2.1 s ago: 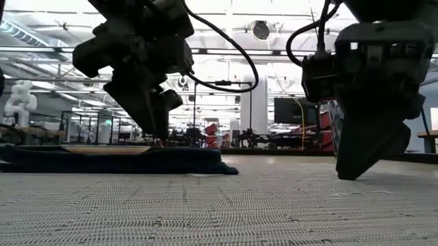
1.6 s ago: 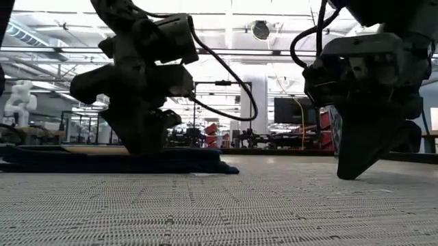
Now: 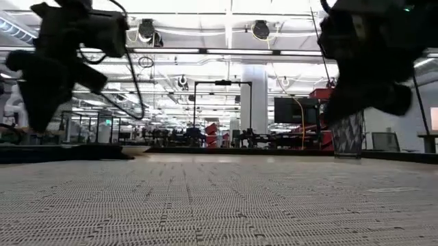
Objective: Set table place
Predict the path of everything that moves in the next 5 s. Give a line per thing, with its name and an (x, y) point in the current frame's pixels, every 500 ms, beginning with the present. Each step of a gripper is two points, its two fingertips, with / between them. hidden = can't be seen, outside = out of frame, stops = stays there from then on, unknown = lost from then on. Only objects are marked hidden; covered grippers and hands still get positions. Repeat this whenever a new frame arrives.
dark blue folded napkin: (58, 154) (58, 154) (58, 154) (54, 155) (53, 157) (51, 157) (41, 156) (44, 156) (56, 158) (54, 158) (42, 156)
grey woven placemat: (220, 198) (220, 198) (220, 198) (220, 198) (220, 198) (209, 193) (188, 182) (196, 183) (209, 189) (206, 188) (184, 184)
left gripper: (37, 133)/(41, 131) (3, 137)/(9, 137) (32, 139)/(38, 138) (30, 150)/(35, 149) (41, 152)/(46, 151) (75, 151)/(80, 150) (65, 151)/(70, 150) (76, 145)/(81, 144) (66, 147)/(70, 146) (36, 150)/(42, 149) (26, 150)/(32, 149)
right gripper: (323, 122)/(328, 126) (312, 111)/(316, 115) (315, 114)/(319, 117) (316, 115)/(320, 118) (317, 116)/(321, 120) (316, 121)/(321, 124) (312, 129)/(318, 132) (348, 162)/(355, 164) (383, 146)/(391, 149) (384, 134)/(393, 138) (353, 130)/(360, 133)

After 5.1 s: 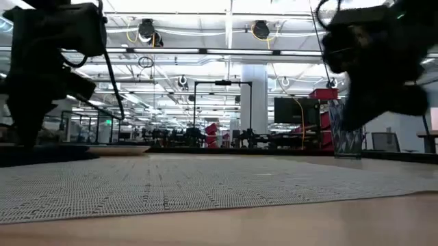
grey woven placemat: (177, 182) (183, 184) (190, 185) (195, 186) (197, 186) (197, 186) (201, 187) (212, 186) (219, 181) stops
left gripper: (25, 150)/(31, 149) (27, 149)/(33, 148) (29, 148)/(34, 148) (27, 148)/(32, 147) (13, 150)/(18, 149) (29, 144)/(34, 144) (101, 142)/(106, 141) (137, 161)/(143, 160) (168, 150)/(172, 148) (190, 127)/(194, 125) (198, 119)/(203, 117)
right gripper: (341, 128)/(348, 131) (353, 144)/(360, 146) (364, 159)/(372, 161) (372, 169)/(380, 172) (365, 159)/(374, 161) (362, 145)/(370, 147) (357, 149)/(365, 152) (395, 174)/(401, 177) (403, 151)/(405, 154) (318, 85)/(321, 89) (269, 38)/(273, 41)

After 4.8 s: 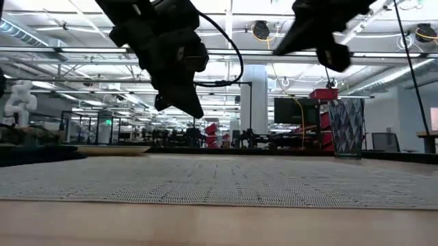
right gripper: (272, 53)/(276, 55) (264, 16)/(268, 20) outside outside outside outside outside outside outside outside outside

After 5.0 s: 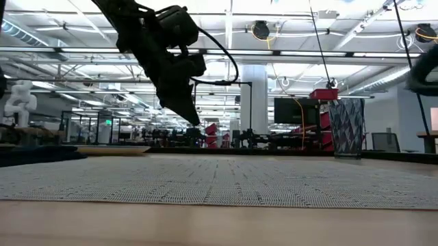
silver fork: hidden hidden (436, 155) (435, 156) (435, 158) (433, 159) (424, 165) stops
left gripper: (195, 126)/(200, 123) (195, 126)/(200, 123) (195, 126)/(200, 123) (195, 126)/(200, 123) (195, 126)/(200, 123) (197, 124)/(202, 122) (204, 110)/(208, 108) (199, 77)/(205, 74) outside outside (102, 25)/(105, 24)
right gripper: outside outside outside outside outside outside outside (435, 110)/(437, 110) (430, 146)/(437, 148) (428, 157)/(437, 160) (427, 163)/(437, 165)

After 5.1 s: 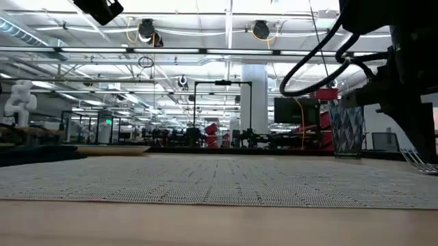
silver fork: (424, 165) (425, 165) (407, 147) (313, 117) (147, 108) (114, 127) (114, 151) (114, 156) stops
left gripper: (102, 25)/(105, 24) (97, 25)/(101, 24) (94, 24)/(99, 22) stops
right gripper: (427, 164)/(437, 166) (435, 172)/(437, 173) (412, 150)/(415, 151) (314, 117)/(319, 117) (158, 109)/(163, 109) (119, 101)/(127, 105) (109, 91)/(121, 101) (126, 95)/(139, 109) (306, 114)/(323, 114) (415, 79)/(419, 79) (437, 93)/(437, 93)

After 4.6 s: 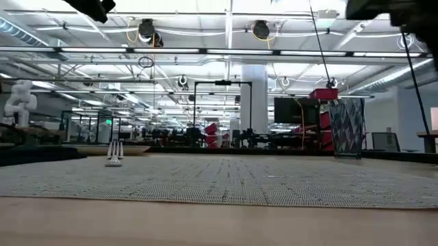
left gripper: (94, 22)/(101, 22) (95, 21)/(101, 21) (96, 20)/(101, 20) (97, 20)/(102, 19) (99, 19)/(104, 18) (102, 18)/(107, 18) (107, 22)/(112, 21) (111, 26)/(115, 24) (113, 29)/(118, 27) stops
right gripper: (437, 72)/(437, 72) (437, 98)/(437, 98) (437, 124)/(437, 124) (437, 140)/(437, 140) outside (392, 49)/(398, 52) (411, 65)/(417, 66) (422, 82)/(425, 83) (437, 103)/(437, 103) outside outside

